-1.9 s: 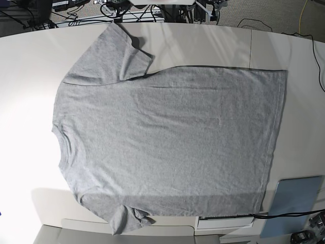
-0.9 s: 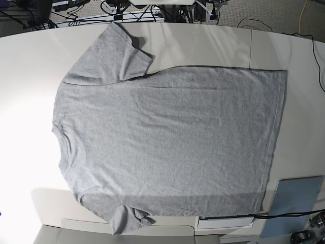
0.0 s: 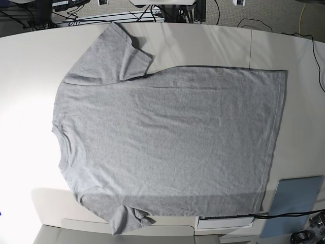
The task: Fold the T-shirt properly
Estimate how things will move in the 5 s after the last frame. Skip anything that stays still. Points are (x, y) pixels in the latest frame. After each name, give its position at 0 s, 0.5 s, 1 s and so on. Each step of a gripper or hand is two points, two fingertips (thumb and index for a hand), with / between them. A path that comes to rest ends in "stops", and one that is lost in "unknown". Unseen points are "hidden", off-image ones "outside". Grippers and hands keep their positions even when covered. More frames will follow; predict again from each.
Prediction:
robot's left gripper: outside (260, 2)/outside (266, 25)/(245, 16) (271, 47)/(253, 35) (278, 70)/(264, 53) (277, 83)/(265, 64) (276, 94)/(267, 75) (270, 78)/(270, 77) (270, 77)/(270, 77) stops
robot's right gripper: outside outside (83, 19)/(76, 21) (63, 37)/(57, 41) (62, 37)/(57, 41) (63, 39)/(58, 44) (56, 47)/(49, 51) (53, 51)/(47, 55) (78, 38)/(71, 50) (88, 46)/(85, 59) (103, 52)/(101, 65)

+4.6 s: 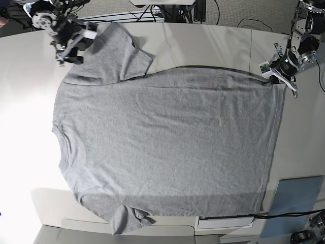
grey T-shirt: (162, 136) (162, 137) (162, 137) (162, 137) (161, 137) (157, 122) (158, 104) (157, 105) (158, 119) (158, 123) (159, 124)
robot's left gripper: (268, 77)/(268, 76) (268, 77)/(267, 76) (268, 77)/(267, 76) (268, 77)/(267, 76) (268, 77)/(267, 76) (263, 57)/(262, 56) (274, 33)/(273, 32) (271, 58)/(270, 57) (279, 88)/(279, 87) (274, 91)/(273, 90) (264, 101)/(263, 100)
robot's right gripper: (89, 45)/(87, 57) (103, 53)/(102, 63) (105, 59)/(102, 69) (106, 60)/(103, 70) (96, 69)/(96, 70) (80, 46)/(79, 47) (80, 19)/(79, 20) (75, 36)/(74, 37) (76, 68)/(75, 69) (82, 77)/(82, 78) (82, 85)/(82, 86)

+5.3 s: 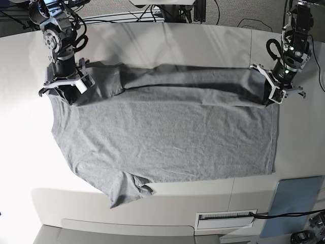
grey T-shirt: (159, 125) (160, 126) (160, 127) (160, 127) (159, 121) (159, 110) (158, 99) (159, 90) (160, 87) stops
robot's left gripper: (268, 106)/(267, 105) (273, 109)/(272, 109) (275, 119)/(274, 119) (278, 119)/(267, 115) (259, 101)/(259, 101) (258, 87)/(258, 87) (256, 63)/(256, 63) (259, 45)/(259, 45) (273, 60)/(269, 58) (288, 106)/(274, 104) (288, 127)/(276, 129)
robot's right gripper: (79, 96)/(79, 96) (78, 101)/(77, 102) (77, 101)/(77, 101) (82, 96)/(74, 102) (72, 93)/(72, 93) (70, 74)/(70, 74) (72, 44)/(72, 44) (59, 32)/(59, 32) (60, 52)/(60, 52) (56, 91)/(47, 93) (83, 99)/(74, 102)

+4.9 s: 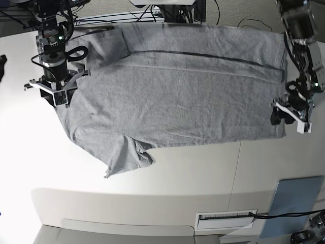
grey T-shirt: (161, 87) (161, 87) (161, 87) (161, 87) (161, 87) (161, 87) (161, 87) (160, 81) (159, 73) (158, 66) (158, 64)
human hand: outside (10, 70)/(5, 65) (2, 71)/(1, 65) (3, 72)/(3, 65) (3, 72)/(4, 66) (2, 71)/(4, 64) (2, 69)/(3, 62) outside outside outside outside
robot's left gripper: (288, 123)/(276, 124) (288, 134)/(276, 136) (272, 135)/(268, 135) (278, 135)/(277, 135) (277, 135)/(276, 135) (276, 134)/(275, 134) (276, 134)/(275, 134) (279, 140)/(279, 140) (287, 116)/(286, 116) (286, 90)/(285, 90) (286, 87)/(285, 87)
robot's right gripper: (80, 99)/(71, 102) (83, 98)/(74, 101) (84, 101)/(74, 104) (81, 118)/(71, 121) (75, 143)/(67, 145) (95, 157)/(85, 161) (95, 153)/(95, 154) (89, 159)/(88, 159) (75, 120)/(74, 120) (73, 83)/(72, 83) (73, 63)/(72, 63)

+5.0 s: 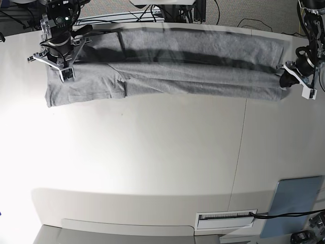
grey T-shirt: (158, 64) (158, 63) (155, 62) (155, 62) (161, 62) (178, 64) (166, 64) (149, 64) (147, 64) stops
robot's left gripper: (286, 87)/(285, 87) (287, 85)/(286, 84) (288, 84)/(277, 82) (279, 80)/(268, 77) (268, 76)/(261, 74) (291, 80)/(288, 80) (245, 79)/(243, 78) (183, 73)/(181, 72) (168, 87)/(155, 78) (179, 85)/(167, 74) (207, 83)/(195, 75)
robot's right gripper: (73, 63)/(72, 63) (73, 60)/(72, 60) (73, 60)/(68, 61) (72, 62)/(67, 63) (72, 62)/(67, 64) (76, 70)/(70, 72) (76, 71)/(70, 72) (76, 71)/(71, 73) (76, 71)/(71, 73) (74, 71)/(69, 73) (56, 77)/(49, 79)

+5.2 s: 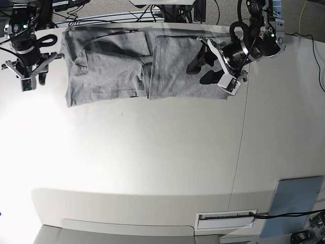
grey T-shirt: (146, 64) (146, 64) (146, 64) (146, 64) (147, 64) (137, 66) (127, 72) (142, 77) (167, 79) (173, 77) (175, 75)
robot's left gripper: (204, 83)/(192, 74) (204, 83)/(192, 74) (204, 82)/(192, 73) (204, 81)/(192, 73) (204, 81)/(192, 73) (207, 80)/(195, 71) (208, 79)/(196, 71) (208, 71)/(197, 64) (207, 71)/(196, 64) (207, 71)/(196, 64) (210, 70)/(199, 63)
robot's right gripper: (58, 79)/(51, 81) (76, 63)/(58, 69) (92, 61)/(78, 65) (99, 65)/(85, 67) (106, 66)/(92, 69) (107, 70)/(104, 70) (70, 78)/(68, 78) (139, 81)/(137, 82) (190, 83)/(188, 85) (208, 68)/(205, 70) (220, 67)/(212, 77)

